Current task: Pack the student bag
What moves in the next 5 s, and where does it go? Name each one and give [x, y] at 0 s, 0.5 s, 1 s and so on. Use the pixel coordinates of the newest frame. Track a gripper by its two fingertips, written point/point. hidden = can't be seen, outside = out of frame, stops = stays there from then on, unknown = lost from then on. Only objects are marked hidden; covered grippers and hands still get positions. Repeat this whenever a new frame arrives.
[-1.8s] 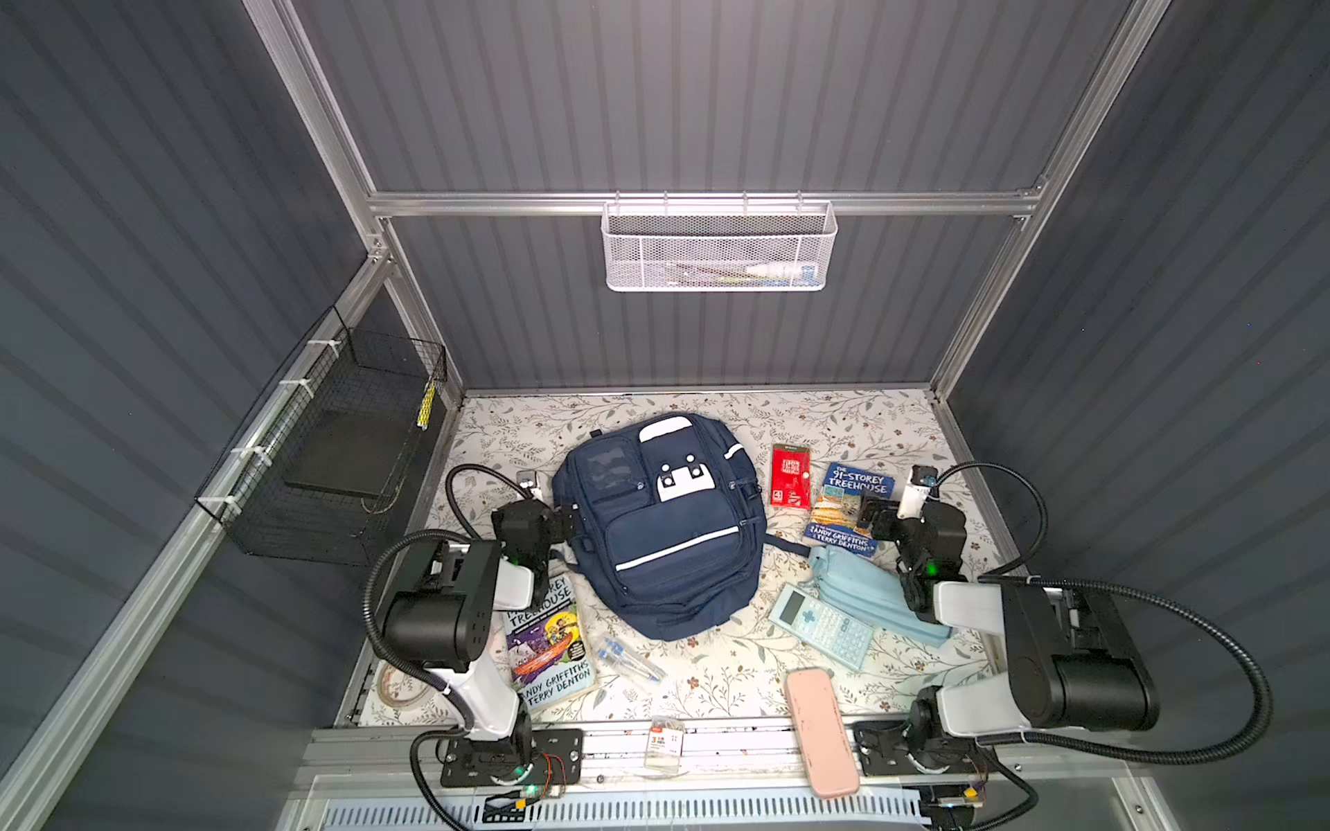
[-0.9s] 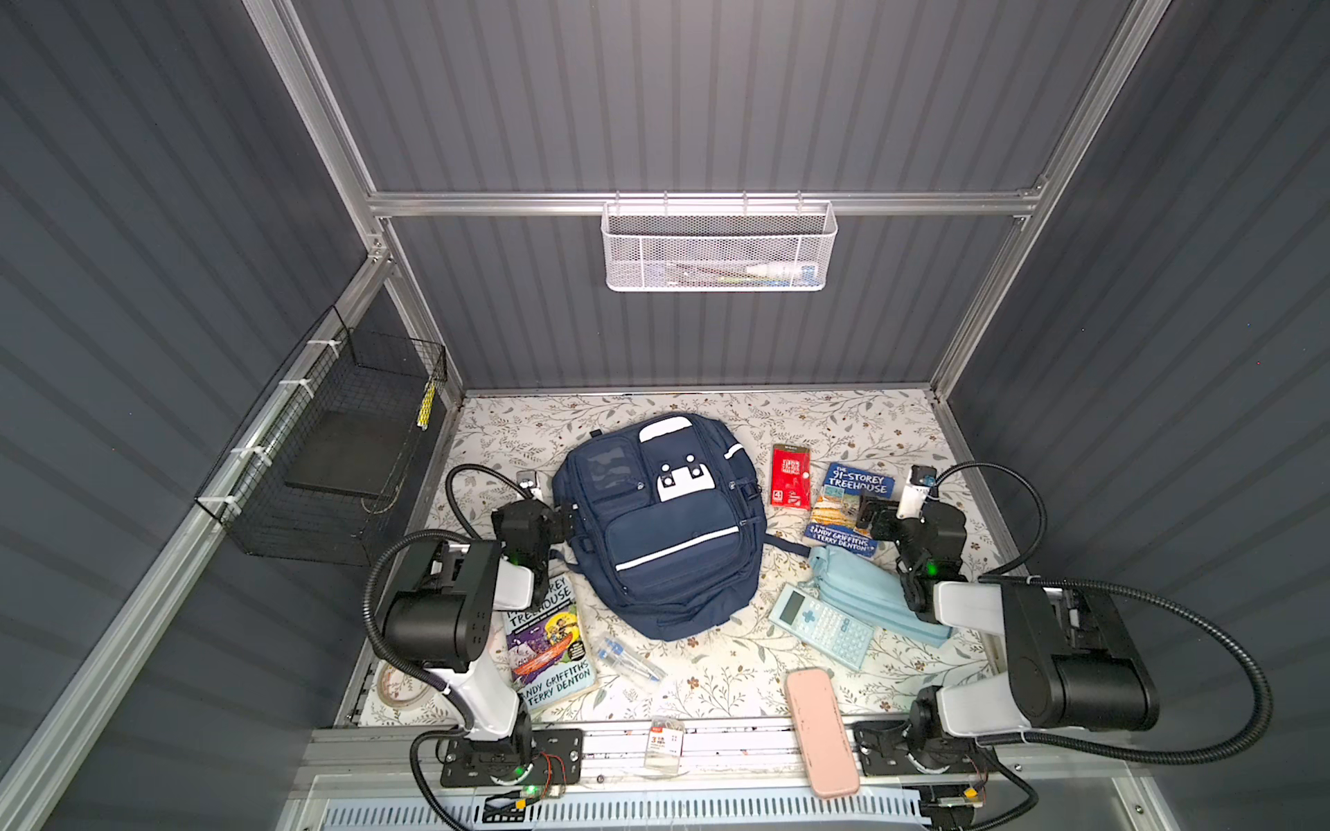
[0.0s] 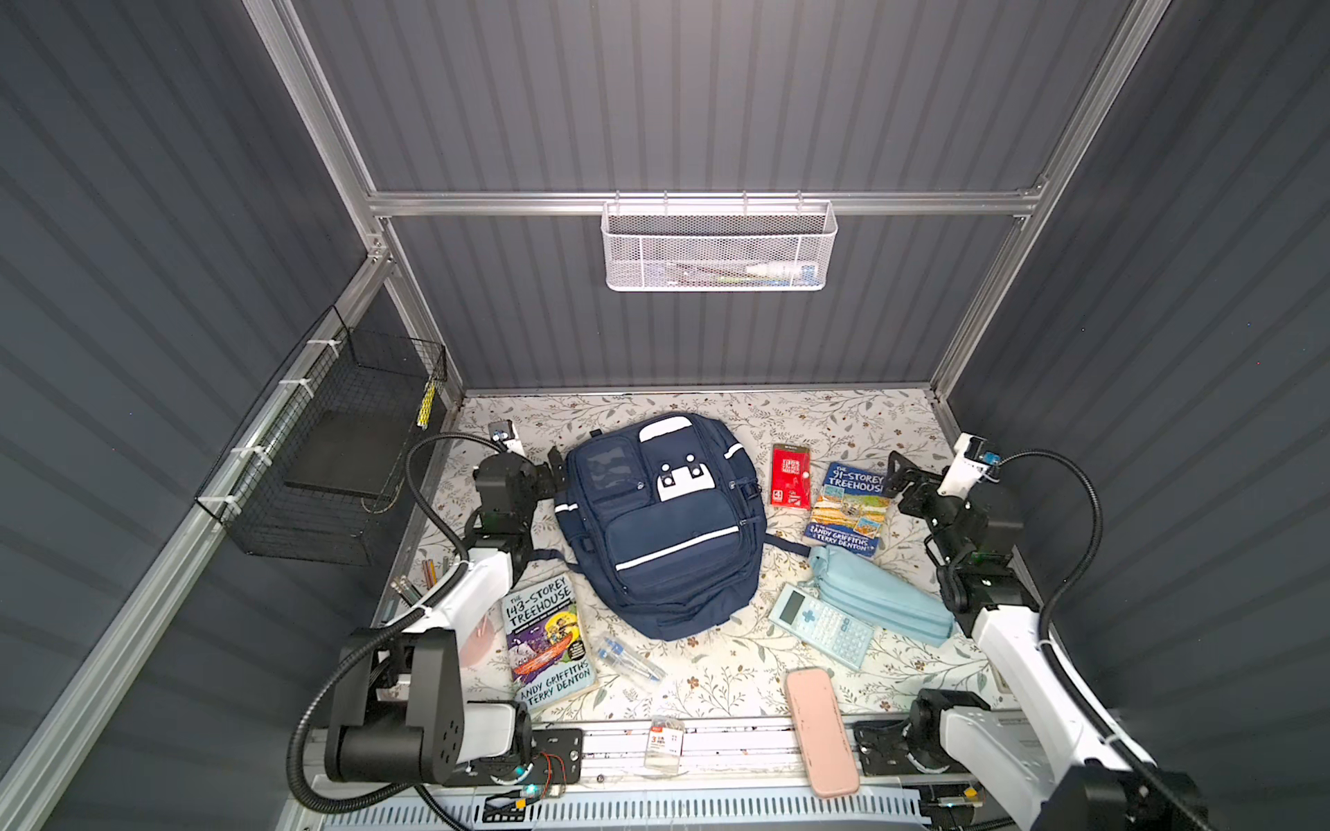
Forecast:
navy blue backpack: [661, 526] [661, 526] [660, 525] [658, 524] [657, 524] [659, 509] [654, 508] [659, 506] [662, 497] [661, 489] [660, 484]
left gripper: [555, 449]/[563, 476] [692, 505]/[686, 528] [675, 508]/[670, 531] [657, 512]/[654, 535] [640, 515]/[638, 538] [634, 484]/[632, 505] [647, 451]/[647, 474] [639, 481]/[640, 501] [633, 498]/[636, 516] [632, 485]/[634, 504] [627, 478]/[629, 497]
right gripper: [894, 453]/[885, 484] [846, 482]/[856, 511] [808, 472]/[817, 497] [771, 461]/[777, 482] [734, 451]/[738, 467] [734, 480]/[738, 501] [717, 483]/[723, 502] [734, 487]/[744, 506] [753, 493]/[766, 514] [743, 506]/[756, 524] [727, 519]/[740, 534]

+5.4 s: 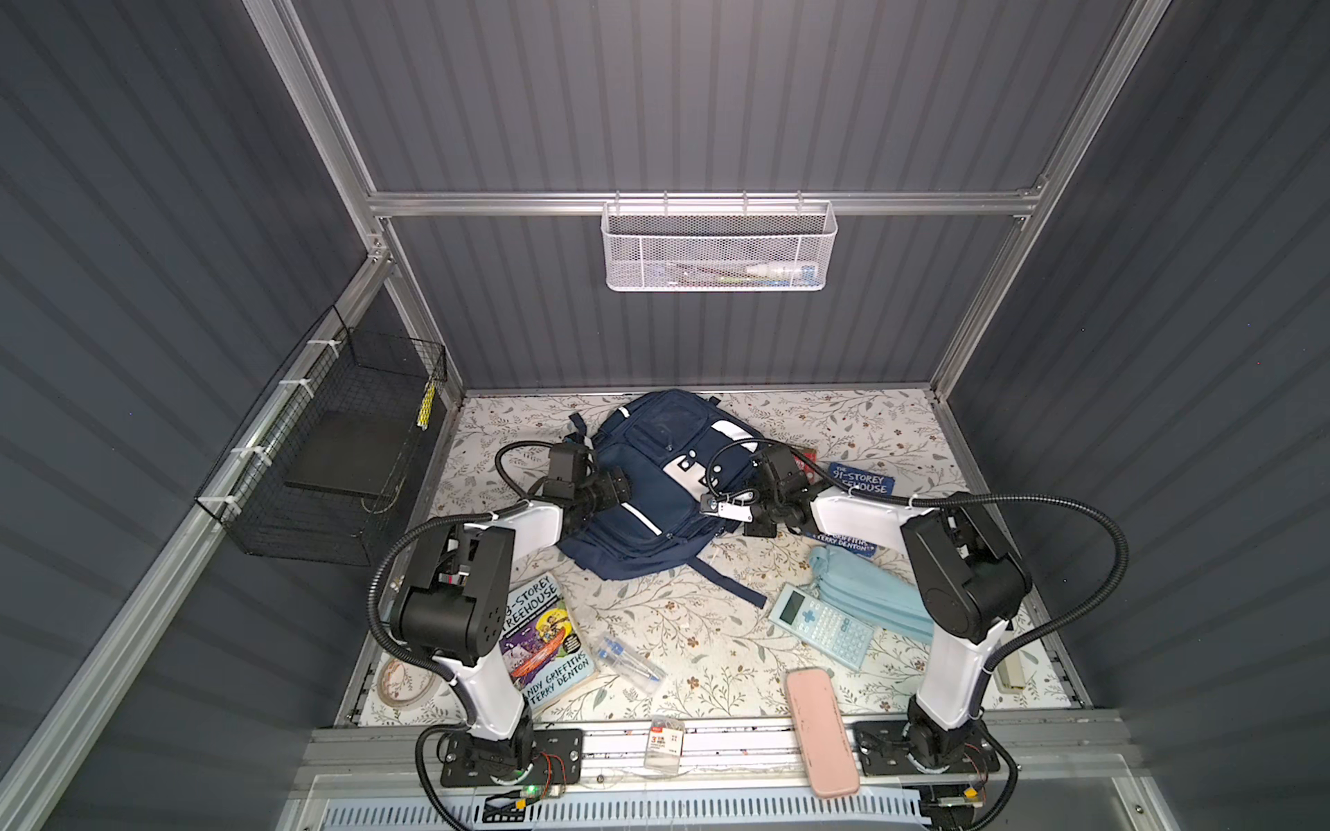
left gripper: [625, 478]/[628, 497] [619, 453]/[624, 472] [715, 548]/[709, 580] [711, 535]/[712, 570] [715, 526]/[718, 564] [704, 530]/[711, 570] [694, 539]/[700, 573] [681, 544]/[686, 569] [668, 549]/[673, 565] [662, 550]/[666, 561] [649, 547]/[653, 556]
right gripper: [725, 519]/[740, 534] [734, 494]/[742, 505] [734, 494]/[742, 505] [734, 496]/[743, 506] [736, 499]/[744, 509] [736, 501]/[745, 511] [737, 506]/[744, 517] [720, 525]/[726, 537] [703, 543]/[708, 557] [688, 551]/[692, 565] [684, 550]/[688, 563]

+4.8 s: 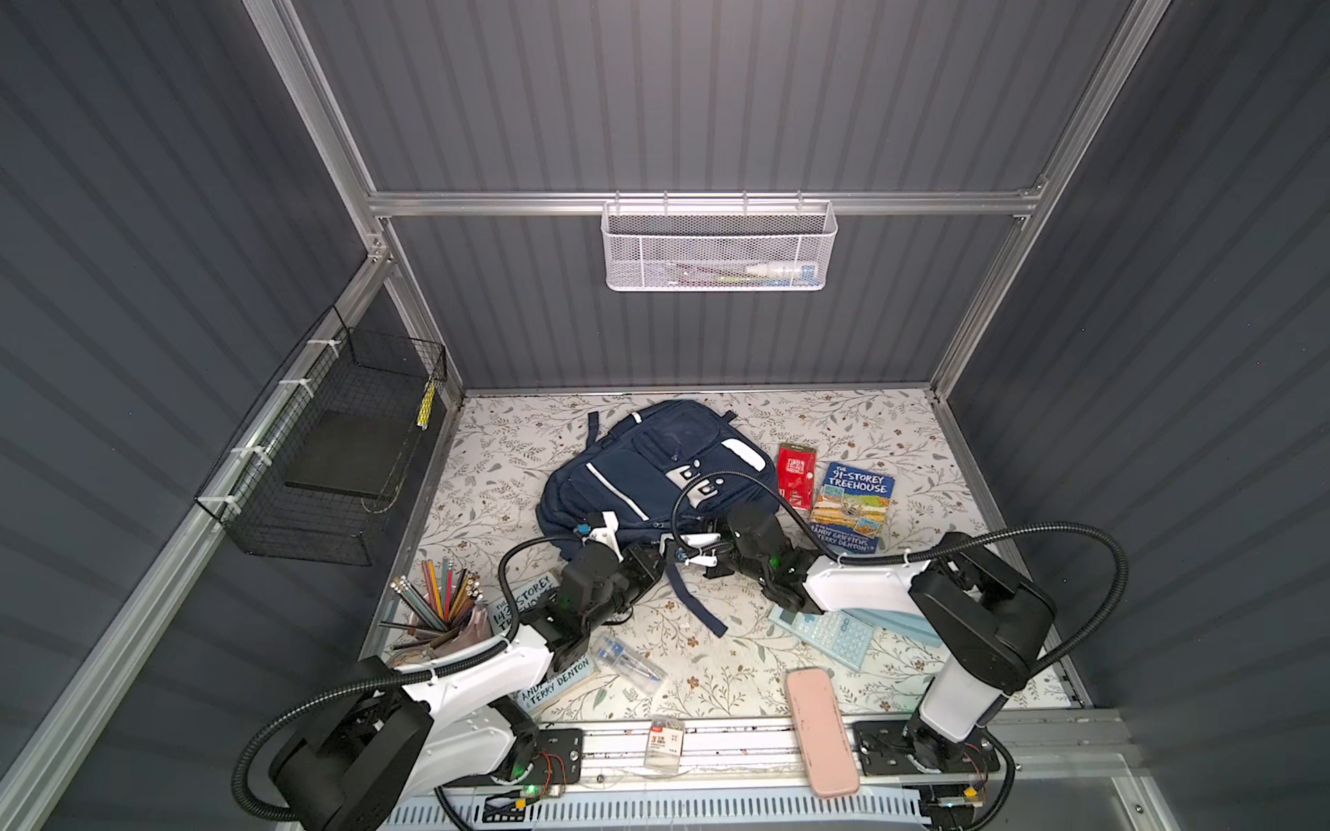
navy blue backpack: [655, 480] [661, 482] [669, 484] [673, 485] [673, 486] [687, 494] [683, 492] [665, 482] [663, 483] [669, 490] [688, 501]
red flat packet: [796, 476] [796, 476] [796, 476] [796, 476] [796, 476] [796, 476] [787, 463] [769, 438] stops
left gripper: [661, 548]/[665, 559] [632, 544]/[634, 553] [622, 536]/[624, 544] [622, 534]/[624, 543] [623, 536]/[625, 544] [626, 539]/[628, 548] [630, 544]/[633, 552] [649, 553]/[651, 562] [650, 548]/[652, 557] [643, 547]/[646, 555] [630, 540]/[632, 548]
right gripper: [684, 551]/[688, 565] [684, 548]/[688, 561] [698, 544]/[703, 556] [680, 547]/[685, 559] [671, 558]/[679, 570] [699, 573]/[708, 586] [718, 561]/[726, 573] [721, 539]/[728, 551] [704, 553]/[712, 566] [705, 568]/[713, 580] [756, 580]/[765, 592]

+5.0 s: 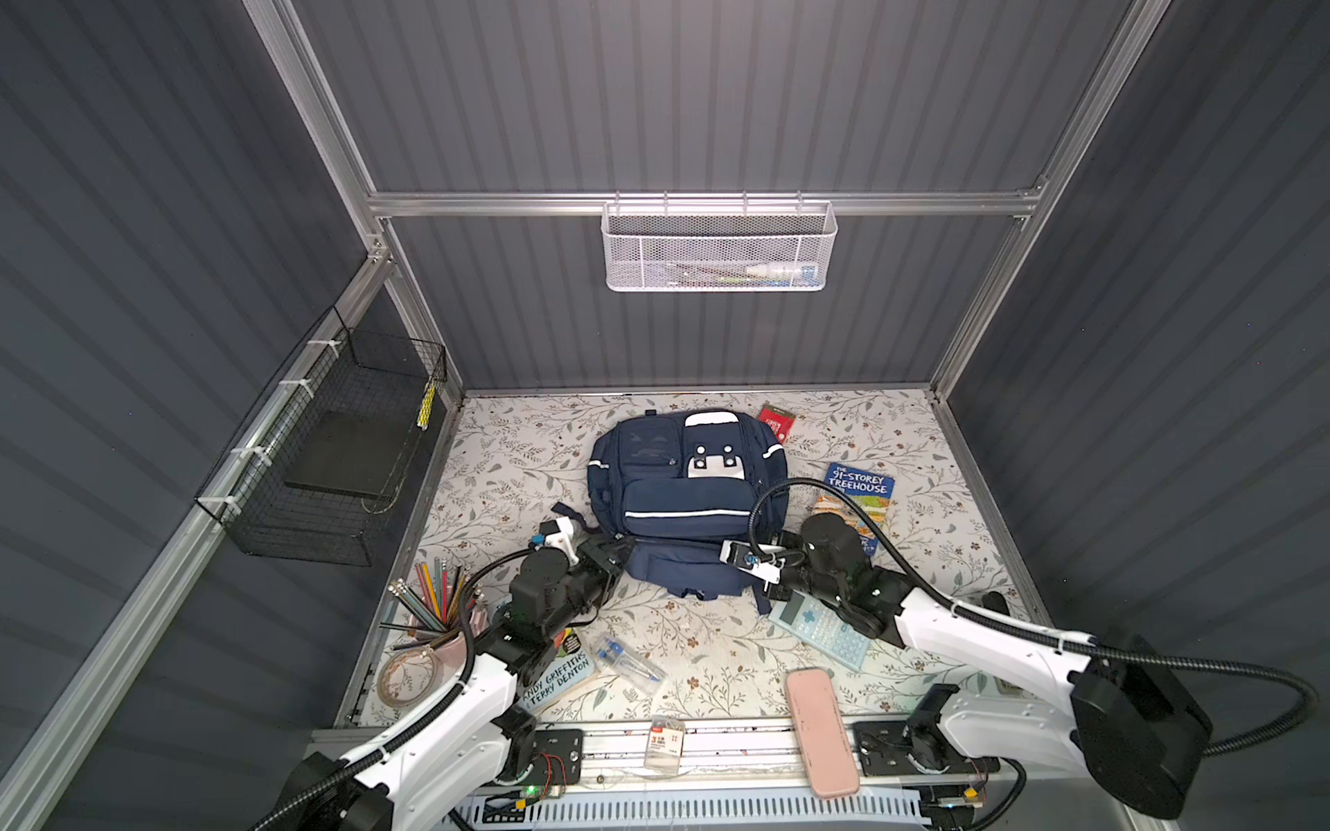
left gripper: [630, 540]/[632, 548] [631, 540]/[633, 548] [634, 540]/[636, 548] [634, 540]/[636, 548] [642, 538]/[644, 546] [632, 531]/[634, 540] [623, 519]/[625, 528] [621, 506]/[624, 515] [632, 482]/[637, 496] [649, 466]/[654, 486] [741, 552]/[727, 577]
right gripper: [756, 580]/[765, 592] [705, 551]/[719, 568] [659, 551]/[679, 569] [655, 553]/[675, 571] [696, 590]/[709, 602] [717, 605]/[727, 617] [737, 619]/[748, 629] [748, 625]/[759, 636] [725, 612]/[738, 626] [711, 595]/[725, 613] [796, 537]/[799, 566]

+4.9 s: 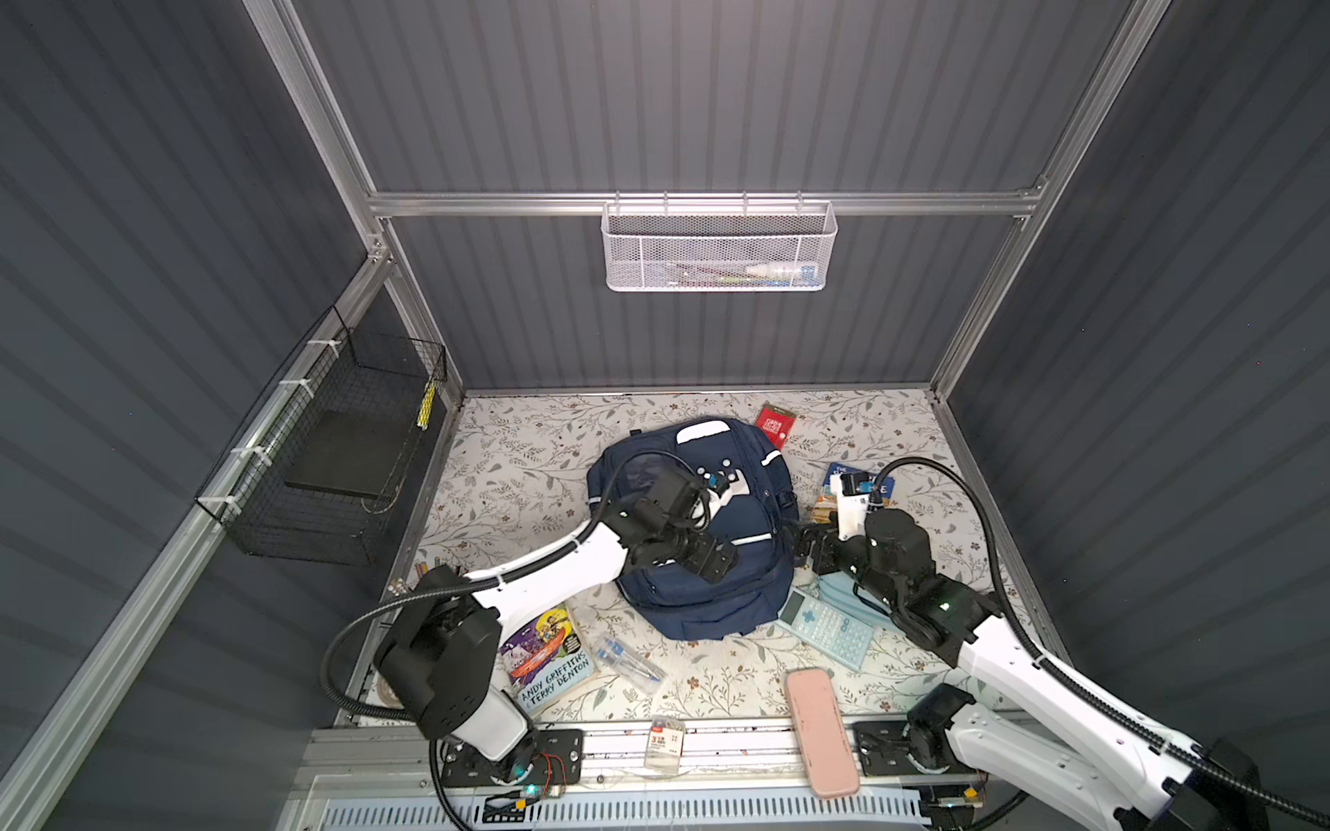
navy blue backpack: [694, 526] [690, 520] [682, 521] [662, 517] [656, 514] [658, 511] stops
left gripper: [738, 555]/[723, 580] [752, 540]/[742, 567] [711, 513]/[705, 526] [700, 512]/[694, 524] [697, 509]/[691, 521] [697, 501]/[691, 513] [697, 494]/[691, 506] stops
right gripper: [796, 536]/[798, 563] [794, 540]/[804, 576] [785, 544]/[796, 580] [772, 538]/[778, 572] [754, 571]/[766, 600] [694, 627]/[718, 652] [629, 644]/[653, 667] [579, 636]/[594, 658] [550, 624]/[558, 644] [556, 616]/[561, 636] [563, 611]/[567, 629]

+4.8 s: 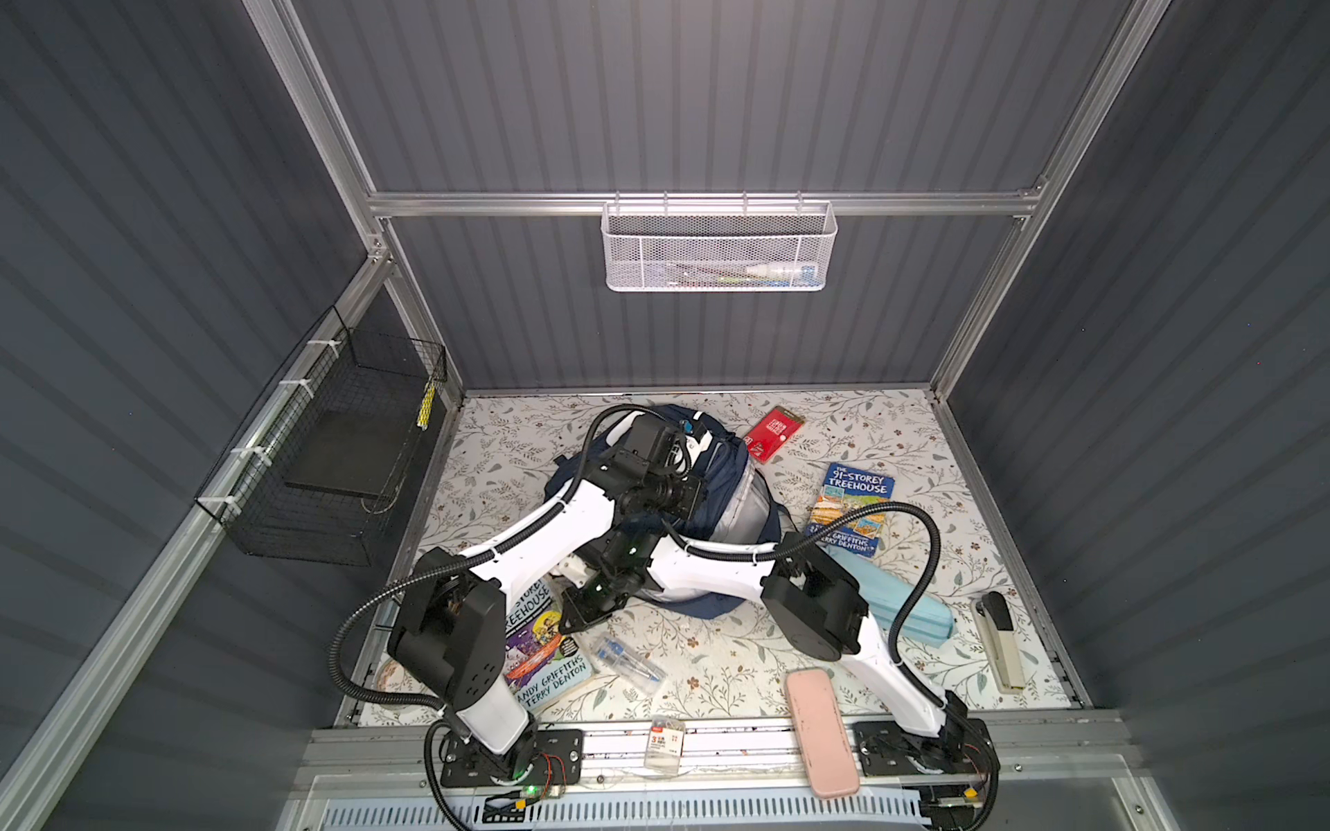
143-Storey Treehouse book: [540, 642] [548, 636] [561, 629] [603, 618] [691, 596] [751, 567] [765, 551] hidden hidden hidden hidden
left gripper: [700, 486]/[694, 499] [700, 481]/[694, 494] [701, 476]/[695, 489] [703, 474]/[697, 486] [705, 473]/[698, 485] [703, 471]/[697, 483] [705, 467]/[699, 479] [699, 459]/[692, 472] [679, 455]/[673, 468] [675, 462]/[668, 474] [679, 467]/[673, 479]
right gripper: [559, 611]/[563, 632] [568, 611]/[572, 625] [583, 611]/[587, 622] [628, 609]/[632, 620] [719, 596]/[723, 606] [776, 570]/[780, 581] [767, 537]/[771, 548] [721, 505]/[723, 517] [689, 492]/[691, 504] [691, 489]/[693, 509] [743, 473]/[749, 503]

